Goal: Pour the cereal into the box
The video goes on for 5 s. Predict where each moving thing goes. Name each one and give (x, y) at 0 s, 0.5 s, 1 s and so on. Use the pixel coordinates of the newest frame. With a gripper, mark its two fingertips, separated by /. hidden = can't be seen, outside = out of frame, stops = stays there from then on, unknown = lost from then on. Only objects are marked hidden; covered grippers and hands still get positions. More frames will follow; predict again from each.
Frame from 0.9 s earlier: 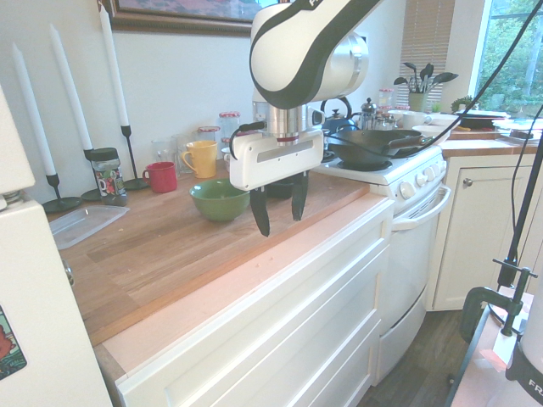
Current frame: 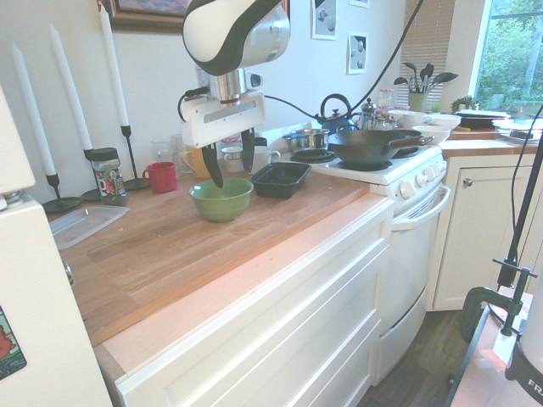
green bowl: (221, 200) (221, 200) (221, 200) (221, 200) (217, 202) (221, 200) (229, 183) (237, 167) (245, 150) (248, 151) (251, 152)
gripper: (247, 170)/(221, 183) (214, 176)/(188, 191) (199, 197)/(172, 211) (204, 207)/(177, 219) (208, 214)/(194, 221) (204, 209)/(199, 211) (199, 194)/(197, 194) (200, 153)/(199, 153) (224, 146)/(223, 146) (236, 147)/(234, 147) (236, 147)/(234, 146)

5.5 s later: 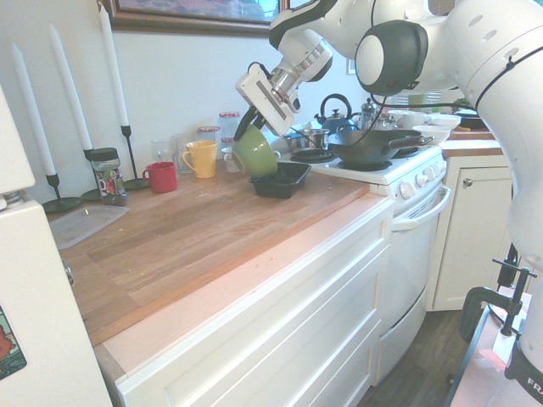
green bowl: (254, 153) (254, 150) (251, 149) (252, 145) (253, 141) (245, 145) (233, 154) (220, 163) (213, 175) (208, 191) (204, 206)
gripper: (238, 140)/(237, 139) (240, 136)/(239, 135) (240, 133)/(239, 131) (244, 121)/(244, 120) (243, 120)/(243, 118) (243, 126)/(242, 124) (224, 128)/(223, 128) (204, 160)/(203, 161) (184, 192)/(182, 192) (182, 218)/(181, 219) (186, 219)/(185, 221)

